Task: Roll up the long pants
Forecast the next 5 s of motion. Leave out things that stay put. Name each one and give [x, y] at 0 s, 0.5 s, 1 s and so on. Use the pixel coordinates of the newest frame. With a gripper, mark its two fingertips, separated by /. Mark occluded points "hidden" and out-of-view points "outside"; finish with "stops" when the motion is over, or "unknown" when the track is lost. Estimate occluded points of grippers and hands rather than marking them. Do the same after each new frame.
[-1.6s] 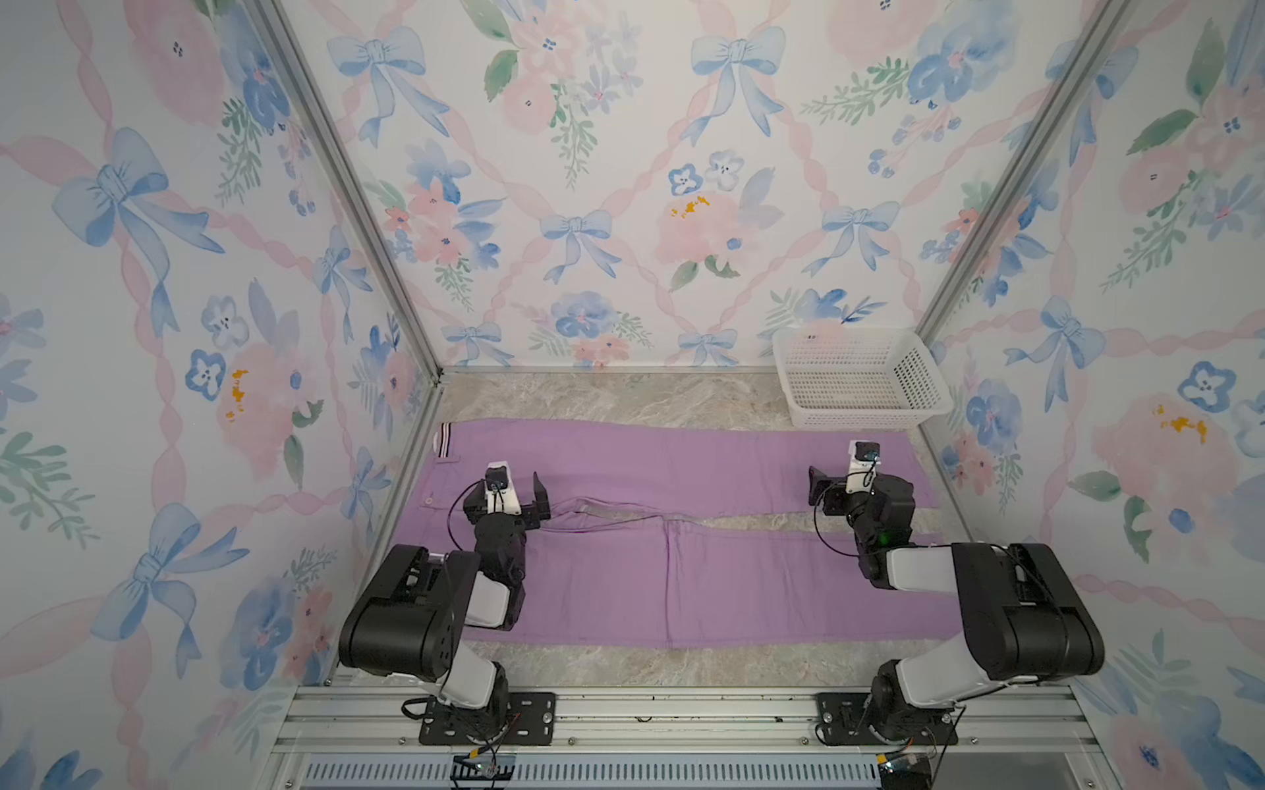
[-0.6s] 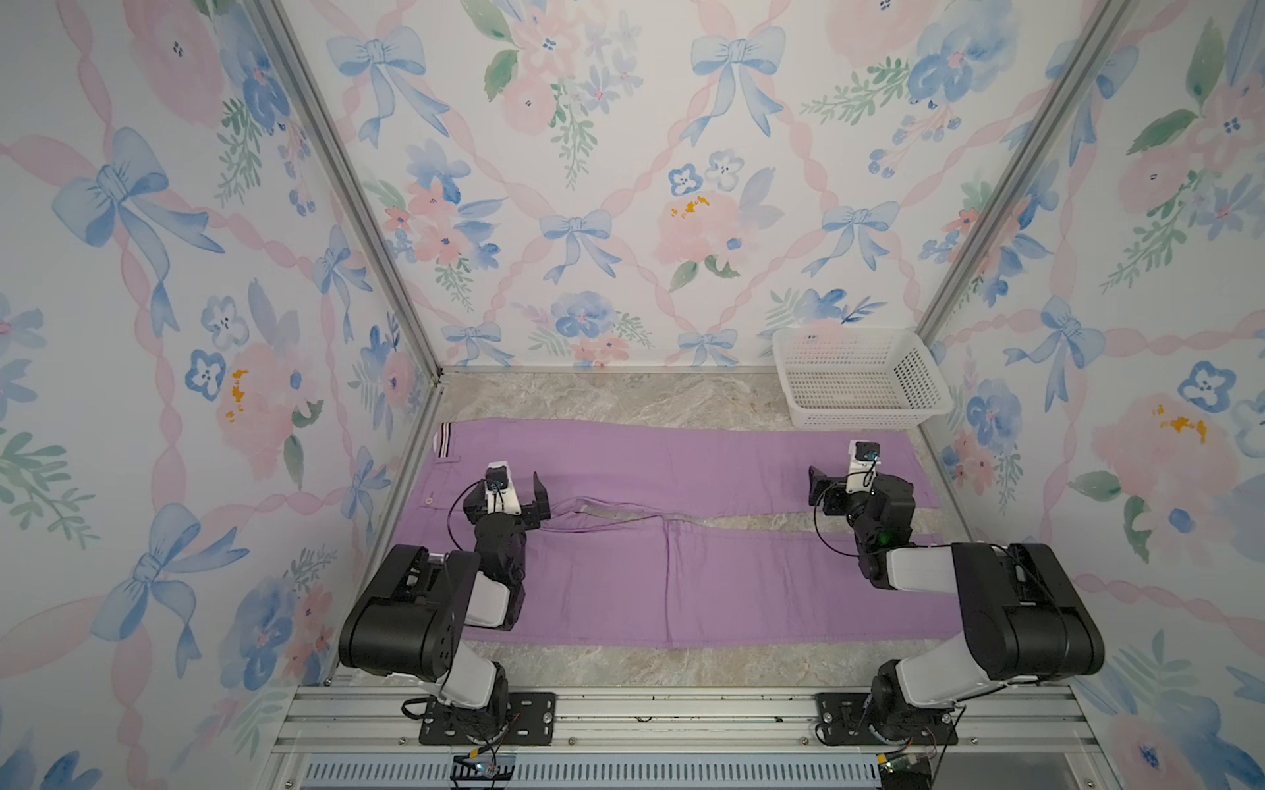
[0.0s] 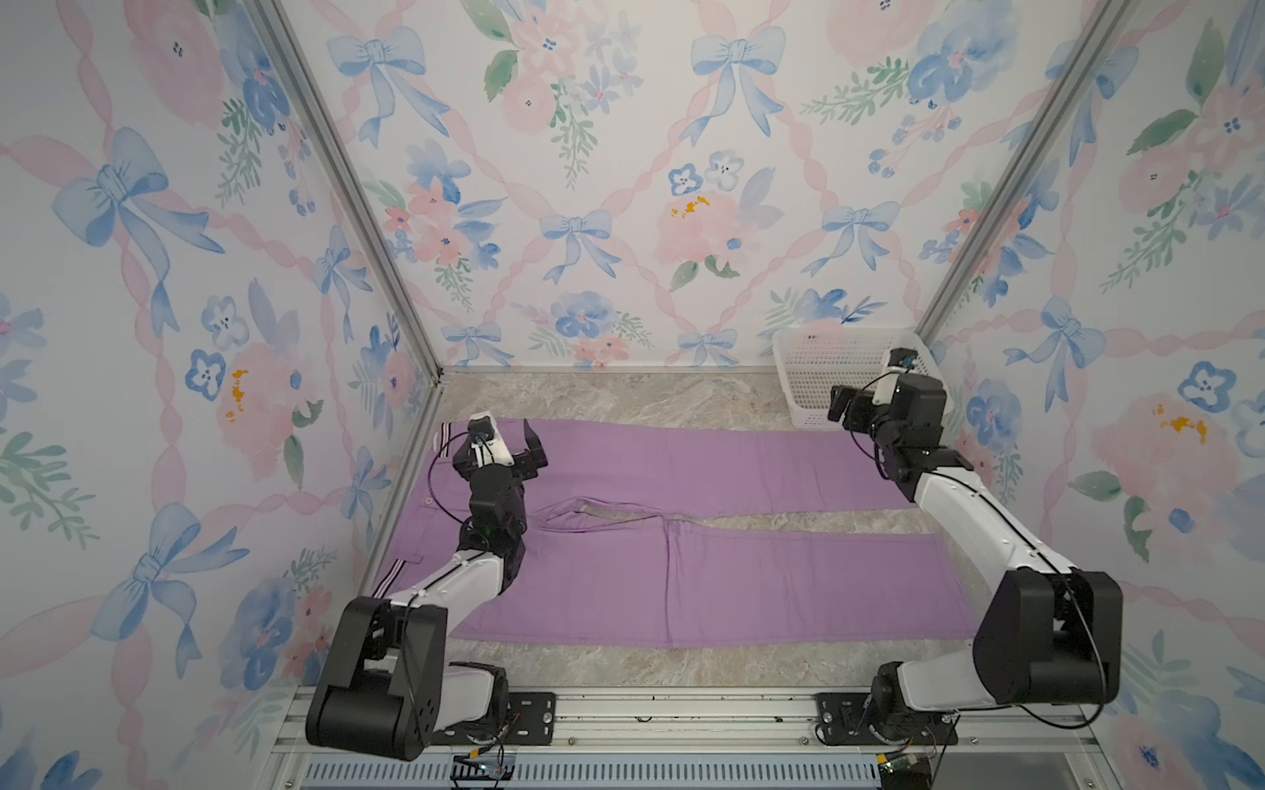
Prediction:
robot's left gripper: [475, 436]/[527, 422] [452, 535]/[474, 498] [453, 596]/[469, 545] [441, 590]/[453, 538] [418, 626]/[425, 569] [415, 639]/[421, 581] [430, 622]/[430, 613] [417, 575]/[418, 572] [447, 524]/[448, 522] [460, 508]/[460, 506] [458, 502]/[459, 500]
robot's right gripper: [833, 389]/[882, 398] [677, 472]/[707, 473] [693, 449]/[726, 446] [713, 438]/[751, 435] [713, 454]/[752, 451] [708, 466]/[745, 466] [714, 468]/[751, 469] [717, 505]/[737, 503] [720, 606]/[758, 598] [739, 641]/[778, 636] [757, 640]/[759, 640]

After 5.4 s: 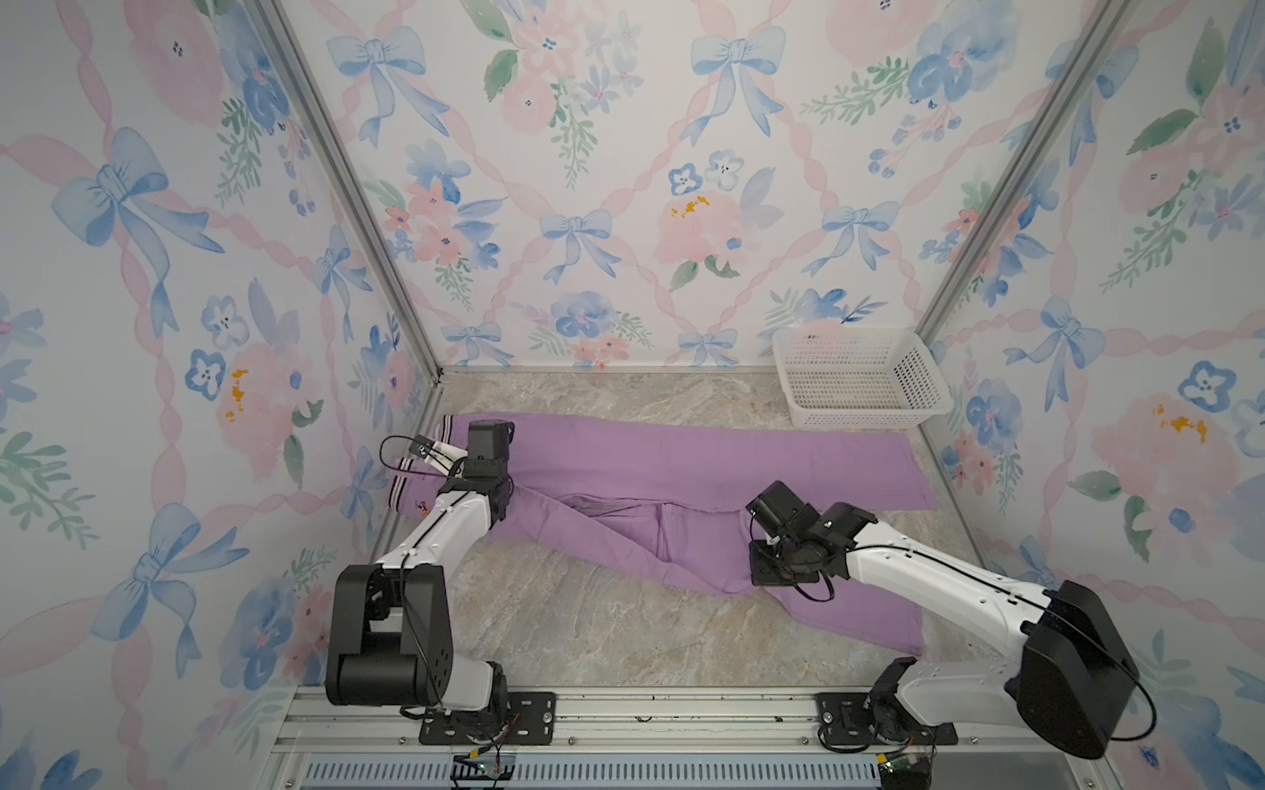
purple long pants: [686, 510] [674, 484] [667, 474] [663, 469] stops
robot's left gripper: [466, 466]/[467, 464] [485, 419]/[485, 417] [479, 406]/[481, 405] [481, 413]/[483, 412] [466, 412]/[468, 410] [455, 430]/[476, 401] [472, 433]/[500, 400] [481, 442]/[511, 410] [483, 445]/[513, 414] [483, 444]/[513, 413] [490, 434]/[521, 405]
robot's right gripper: [763, 572]/[764, 572] [759, 476]/[760, 476] [743, 443]/[744, 443] [744, 447]/[745, 447] [745, 443]/[746, 443] [737, 428]/[759, 430] [782, 455]/[819, 460] [794, 522]/[827, 531] [811, 526]/[812, 526] [875, 472]/[876, 473] [883, 439]/[885, 440]

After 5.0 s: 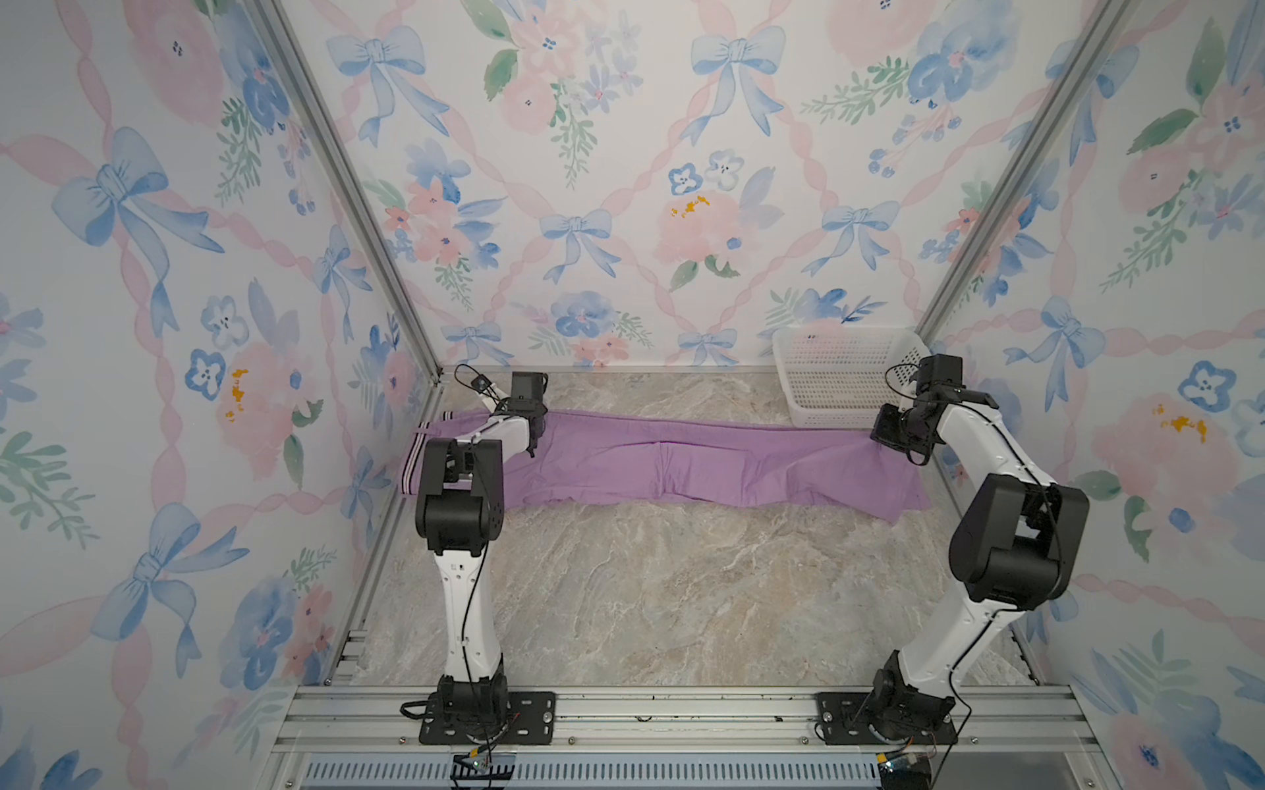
purple long pants: [668, 462] [666, 464] [666, 462] [672, 468] [669, 463] [668, 462] [668, 462] [667, 462] [665, 465] [664, 478] [633, 480]
robot's left gripper: [490, 434]/[521, 405] [493, 433]/[524, 404] [502, 430]/[532, 402] [505, 425]/[536, 397] [506, 424]/[536, 396] [506, 424]/[536, 396] [506, 424]/[536, 396] [506, 424]/[536, 396] [501, 431]/[531, 402] [495, 465]/[527, 435] [493, 410]/[527, 378]
robot's right gripper: [883, 439]/[885, 440] [881, 443]/[882, 444] [911, 429]/[913, 429] [908, 464]/[910, 464] [887, 439]/[888, 439] [880, 435]/[919, 444] [910, 451]/[952, 465] [890, 463]/[920, 478] [903, 470]/[904, 471] [927, 488]/[928, 489] [840, 416]/[841, 416]

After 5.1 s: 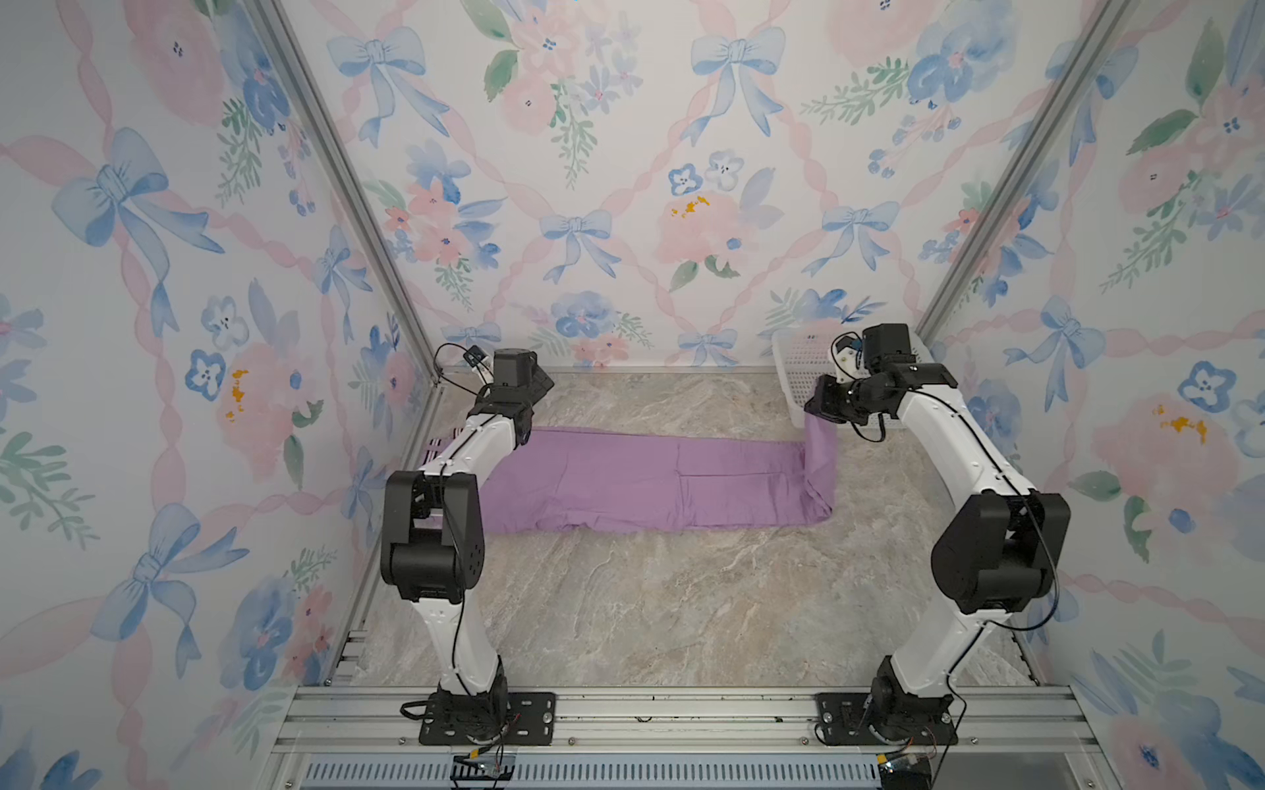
purple long pants: [627, 480] [599, 478] [599, 478] [599, 478] [599, 478] [597, 478] [576, 471] [562, 469] [553, 466] [547, 464] [538, 462]
robot's left gripper: [499, 404]/[533, 373] [602, 402]/[636, 377] [626, 411]/[657, 384] [645, 437]/[672, 408] [660, 423]/[662, 421] [643, 418]/[644, 416] [563, 403]/[564, 401] [512, 405]/[513, 403] [494, 394]/[495, 392] [484, 376]/[485, 374] [471, 357]/[472, 355]
robot's right gripper: [806, 407]/[807, 408] [665, 435]/[666, 435] [662, 437]/[663, 437] [662, 439]/[663, 439] [663, 445]/[663, 445] [683, 436]/[717, 441] [707, 438]/[740, 446] [692, 443]/[722, 452] [683, 433]/[708, 445] [676, 428]/[698, 440] [671, 424]/[689, 436]

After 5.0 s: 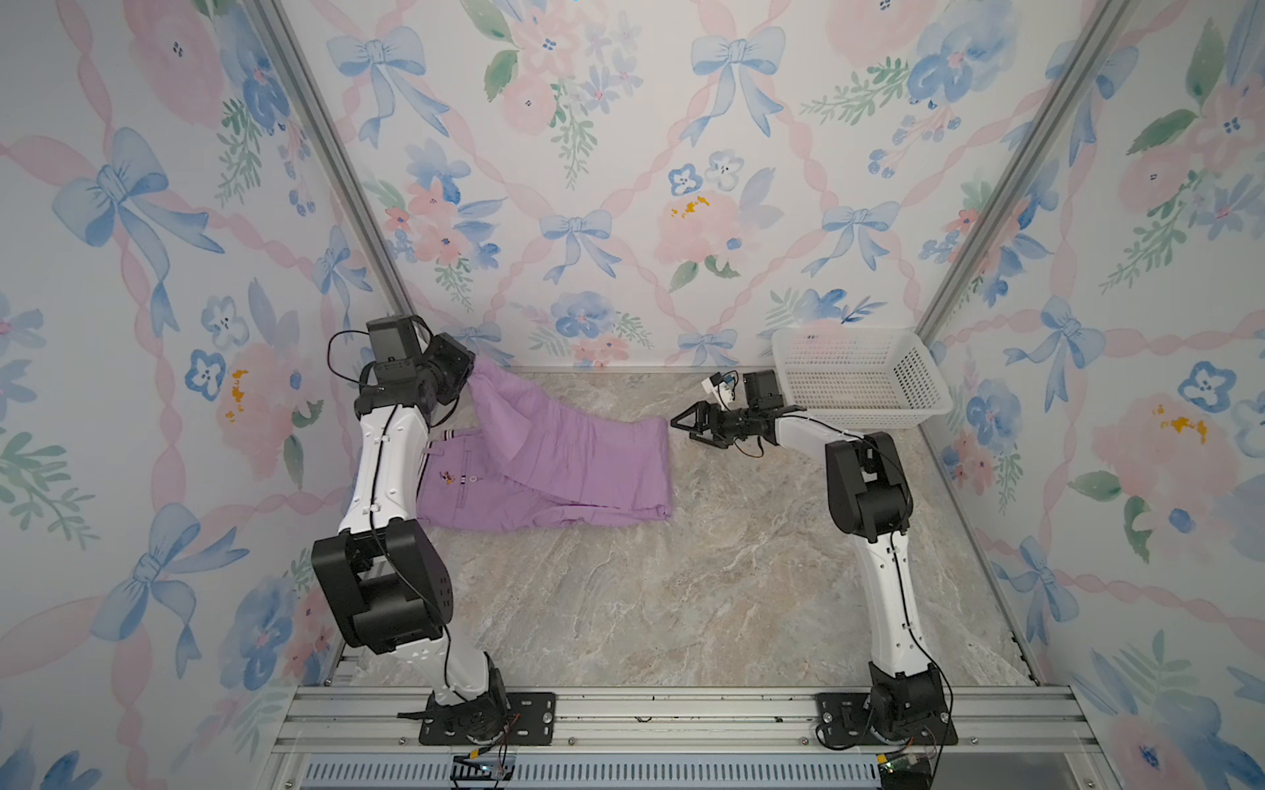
purple long pants: [538, 462] [542, 472] [540, 474] [548, 478] [556, 485] [552, 486] [551, 485] [549, 485] [547, 484] [576, 482] [595, 468]
robot's left gripper: [471, 357]/[472, 355] [403, 427]/[427, 387] [472, 406]/[520, 385] [636, 484]/[681, 490] [662, 512]/[705, 511] [682, 508]/[684, 508] [628, 487]/[631, 486] [601, 525]/[603, 524] [620, 507]/[622, 506] [609, 505]/[636, 497] [632, 470]/[685, 475]
robot's right gripper: [671, 424]/[689, 436] [670, 424]/[687, 436] [643, 434]/[662, 445] [666, 466]/[667, 467] [670, 489]/[671, 490] [679, 485]/[681, 487] [698, 425]/[722, 444] [654, 461]/[678, 477] [615, 465]/[635, 480] [638, 478]/[639, 479] [670, 460]/[671, 461]

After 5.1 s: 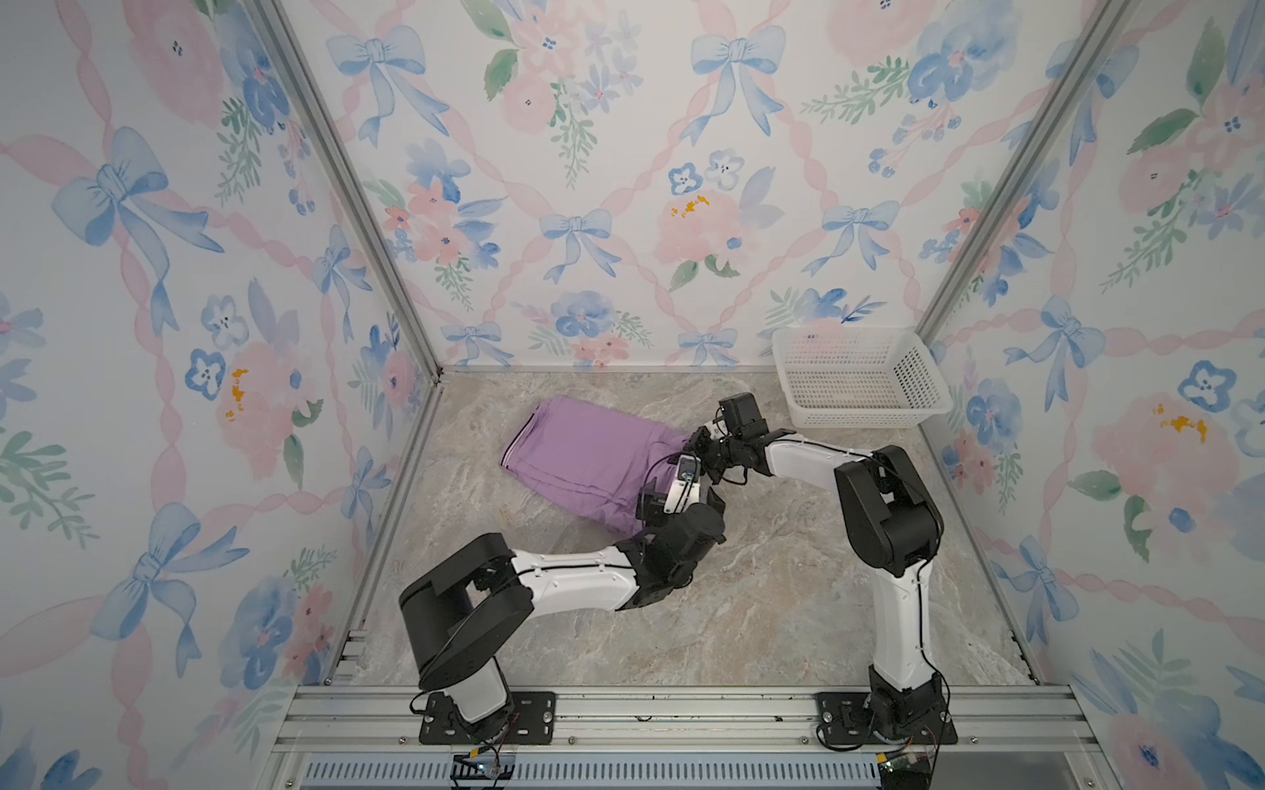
robot's left gripper: [655, 480]/[708, 489] [660, 498]/[706, 508] [676, 504]/[680, 505] [676, 484]/[679, 484] [670, 496]/[671, 495] [666, 492]/[668, 491] [665, 493]/[667, 492] [656, 496]/[665, 485] [643, 459]/[679, 459] [655, 461]/[698, 482] [654, 477]/[686, 503]
robot's right gripper: [670, 462]/[671, 463] [674, 461]/[675, 463] [681, 460]/[683, 463] [711, 413]/[735, 443] [684, 449]/[709, 478] [662, 439]/[685, 467] [648, 432]/[663, 453] [674, 456]/[674, 457] stops

